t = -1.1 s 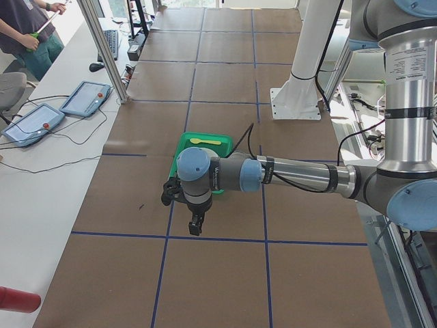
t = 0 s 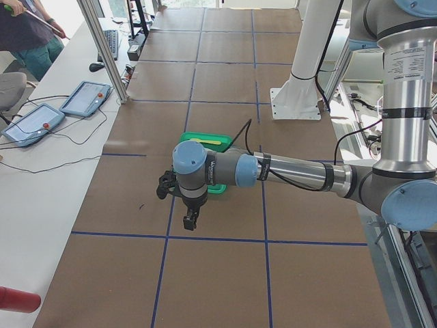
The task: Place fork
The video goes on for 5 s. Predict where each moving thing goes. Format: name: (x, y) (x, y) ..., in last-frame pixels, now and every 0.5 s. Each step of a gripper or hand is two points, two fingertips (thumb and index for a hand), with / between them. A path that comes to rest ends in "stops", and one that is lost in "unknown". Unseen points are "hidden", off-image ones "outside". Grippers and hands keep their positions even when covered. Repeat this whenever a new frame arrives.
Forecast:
black robot gripper: (188, 230)/(191, 225) (186, 204)/(188, 200) (187, 188)/(189, 185) (190, 182)/(192, 178) (193, 175)/(195, 172) (195, 175)/(196, 171) (196, 175)/(197, 172) (197, 175)/(198, 172) stops
human hand on the left: (22, 8)/(20, 13) (14, 9)/(12, 14) (10, 10)/(8, 15) outside outside outside outside outside outside outside outside
human hand on the right: (59, 35)/(64, 38) (58, 38)/(63, 42) (57, 36)/(62, 40) (56, 28)/(61, 31) (54, 19)/(60, 22) (50, 18)/(55, 21) (46, 19)/(52, 22) (47, 19)/(53, 22) (48, 19)/(54, 22) (49, 18)/(55, 21) (52, 17)/(58, 20)

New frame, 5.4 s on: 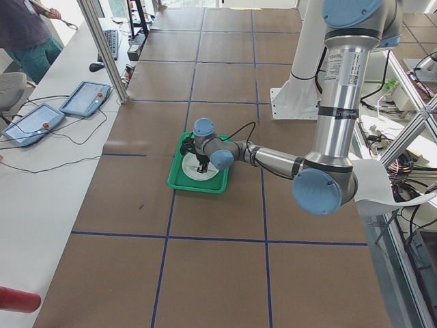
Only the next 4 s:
pale green plastic fork: (200, 167) (201, 170) (200, 174) (197, 179) (196, 183) (197, 185) (197, 185) hidden hidden
black robot gripper: (201, 173)/(202, 170) (201, 175)/(203, 172) (200, 179)/(201, 176) (197, 184)/(198, 182) (195, 188)/(197, 184) (193, 193)/(195, 189) (187, 208)/(189, 204) (184, 228)/(186, 224) (181, 244)/(184, 240)
human hand on the left: outside (25, 3)/(25, 10) (23, 16)/(23, 22) (18, 40)/(20, 46) (18, 48)/(19, 54) (19, 49)/(19, 55) (20, 49)/(21, 54) (25, 44)/(26, 50) (28, 40)/(30, 46)

